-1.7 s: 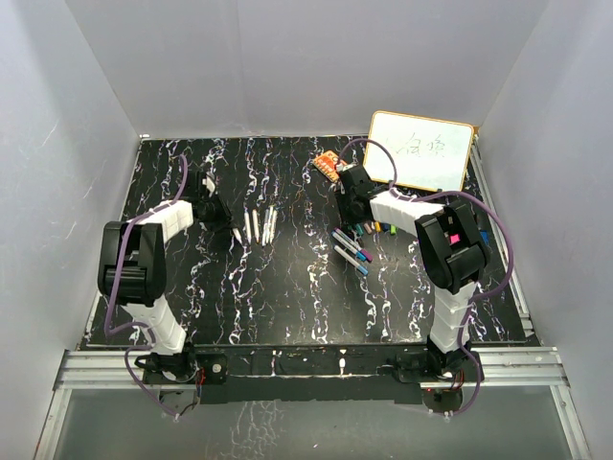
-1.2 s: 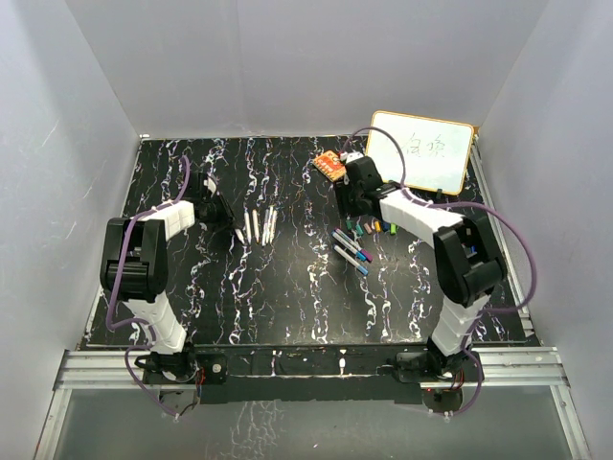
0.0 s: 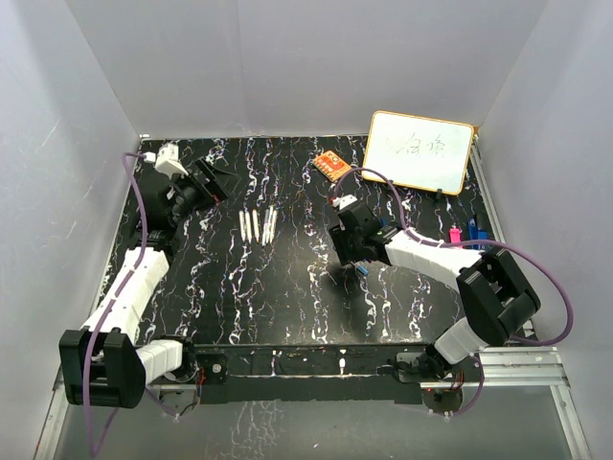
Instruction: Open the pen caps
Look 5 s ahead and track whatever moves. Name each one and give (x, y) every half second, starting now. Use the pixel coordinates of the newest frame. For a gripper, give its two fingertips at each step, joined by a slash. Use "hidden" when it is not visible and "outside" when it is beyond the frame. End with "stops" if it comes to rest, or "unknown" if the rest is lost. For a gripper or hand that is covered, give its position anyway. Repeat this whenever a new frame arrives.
white pen with light blue end: (350, 259) (350, 259) (349, 259) (344, 258) (335, 254) (321, 234) (312, 234) (310, 232) (309, 229) (308, 227) (305, 222)
light blue pen cap: (363, 270) (363, 270) (361, 271) (353, 273) (343, 270) (330, 253) (324, 252) (323, 251) (322, 249) (322, 248) hidden
robot's left gripper: (218, 186)/(239, 176) (217, 185)/(237, 175) (216, 184)/(236, 175) (219, 185)/(238, 176) (265, 214)/(283, 206) (298, 236)/(316, 228) (308, 235)/(324, 226) (317, 226)/(325, 222) (321, 224)/(322, 223) (321, 221)/(322, 220) (321, 219)/(322, 218)
robot's right gripper: (341, 256)/(354, 251) (345, 262)/(356, 258) (348, 264)/(355, 262) (346, 263)/(349, 262) (337, 260)/(338, 259) (323, 241)/(324, 241) (317, 239)/(318, 239) (315, 234)/(316, 233) (311, 234)/(318, 230) (310, 239)/(322, 232) (317, 240)/(318, 239)

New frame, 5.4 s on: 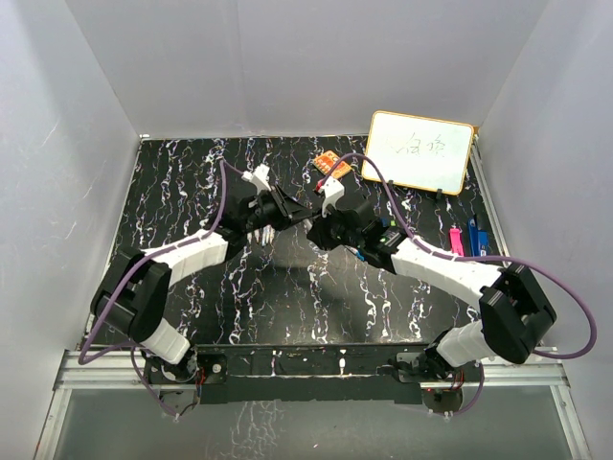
white pen with light blue end: (303, 218) (261, 195) (240, 197) (225, 206) (219, 217) (222, 225) (232, 227) (239, 226) stops
robot's left gripper: (310, 210)/(311, 209) (256, 178)/(257, 176) (245, 192)/(247, 191) (228, 208)/(229, 207) (226, 216)/(227, 215) (229, 223)/(231, 222) (230, 228)/(233, 226) (225, 222)/(231, 217) (214, 188)/(233, 176) stops
robot's right gripper: (311, 234)/(312, 233) (321, 250)/(323, 249) (341, 232)/(342, 231) (357, 215)/(358, 215) (357, 212)/(358, 212) (354, 214)/(360, 214) (356, 207)/(364, 206) (341, 214)/(352, 212) (340, 247)/(354, 242) (342, 254)/(360, 249) (342, 258)/(359, 253)

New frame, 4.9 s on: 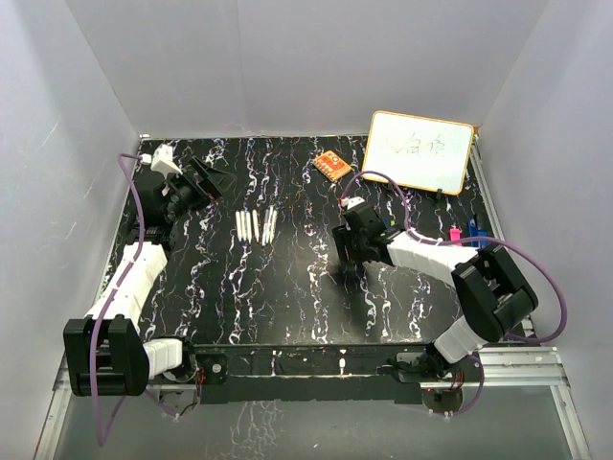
white pen with blue end: hidden hidden hidden hidden hidden hidden (340, 243) (328, 238) (316, 231) (313, 228) (311, 225)
robot's left gripper: (216, 188)/(234, 176) (216, 188)/(234, 176) (216, 188)/(234, 176) (216, 188)/(234, 176) (215, 188)/(234, 176) (215, 187)/(233, 175) (219, 192)/(236, 180) (266, 223)/(285, 212) (289, 236)/(308, 225) (307, 234)/(321, 226) (316, 227)/(318, 226)
robot's right gripper: (342, 257)/(359, 252) (342, 257)/(359, 253) (341, 255)/(356, 251) (337, 253)/(350, 248) (339, 253)/(351, 249) (341, 255)/(352, 252) (344, 254)/(345, 253) (334, 253)/(335, 252) (322, 245)/(323, 245) (317, 242)/(318, 241) (317, 240)/(318, 240)

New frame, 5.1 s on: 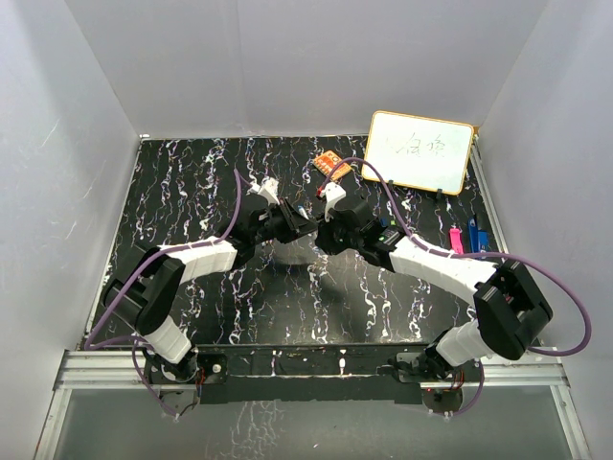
white pen with blue end: (310, 224) (310, 224) (311, 222) (310, 220) (287, 196) (248, 187) (227, 192) (225, 216) (231, 229) stops
robot's left gripper: (317, 227)/(318, 226) (317, 227)/(318, 227) (318, 224)/(319, 223) (317, 223)/(319, 222) (291, 194)/(292, 193) (251, 182)/(253, 181) (239, 201)/(240, 200) (233, 223)/(234, 222) (231, 233)/(234, 231) (232, 236)/(235, 234) (202, 205)/(226, 192)
robot's right gripper: (317, 240)/(318, 240) (311, 243)/(322, 237) (312, 242)/(320, 238) (316, 240)/(316, 240) (312, 238)/(313, 237) (325, 242)/(326, 241) (338, 228)/(339, 228) (345, 226)/(346, 225) (350, 223)/(351, 223) (353, 222)/(355, 222) (363, 224)/(364, 224)

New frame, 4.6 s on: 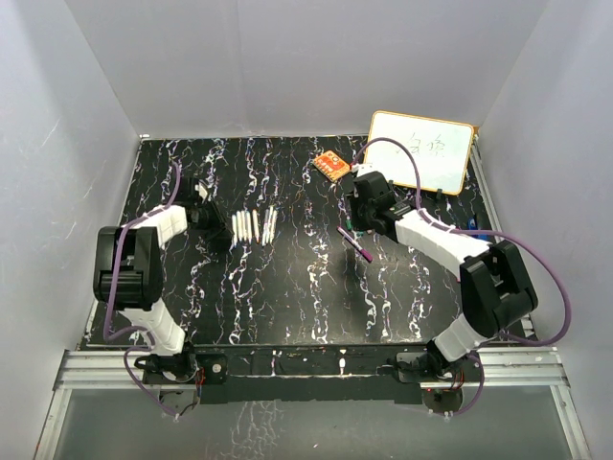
robot's left gripper: (230, 235)/(234, 232) (200, 198)/(225, 185) (206, 200)/(229, 186) (207, 199)/(230, 185) (208, 198)/(230, 184) (209, 199)/(231, 185) (209, 199)/(231, 185) (209, 201)/(231, 186) (209, 201)/(231, 186) (213, 200)/(234, 185) (219, 199)/(238, 184)
robot's right gripper: (355, 220)/(356, 220) (364, 224)/(365, 224) (351, 218)/(352, 218) (336, 214)/(337, 213) (335, 220)/(337, 220) (335, 229)/(336, 229) (334, 231)/(336, 230) (332, 227)/(335, 226) (332, 226)/(338, 225) (330, 215)/(342, 212) (347, 242)/(365, 237)

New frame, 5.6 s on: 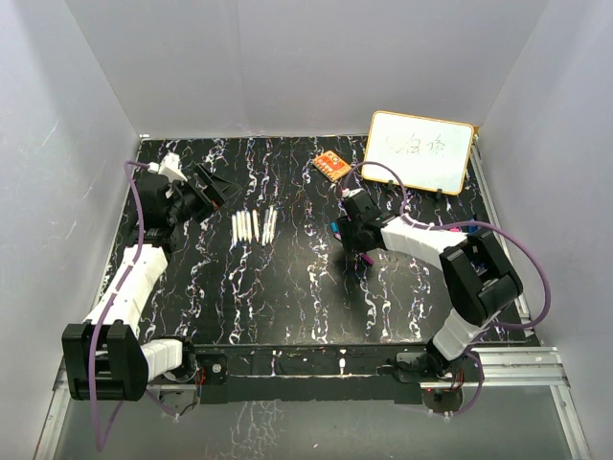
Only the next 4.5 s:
white pen with magenta cap: (354, 250) (351, 250) (351, 251) (338, 246) (313, 223) (297, 225) stops
robot's left gripper: (223, 201)/(240, 187) (223, 203)/(240, 188) (223, 204)/(240, 189) (236, 213)/(252, 199) (283, 224)/(298, 213) (295, 222)/(305, 214) (301, 215)/(302, 215) stops
robot's right gripper: (349, 249)/(364, 245) (350, 251)/(356, 250) (352, 254)/(353, 254) (340, 250)/(341, 250) (313, 226)/(314, 225) (298, 229)/(299, 228) (297, 227)/(298, 227) (293, 234)/(307, 228) (296, 236)/(303, 232) (297, 237)/(298, 237)

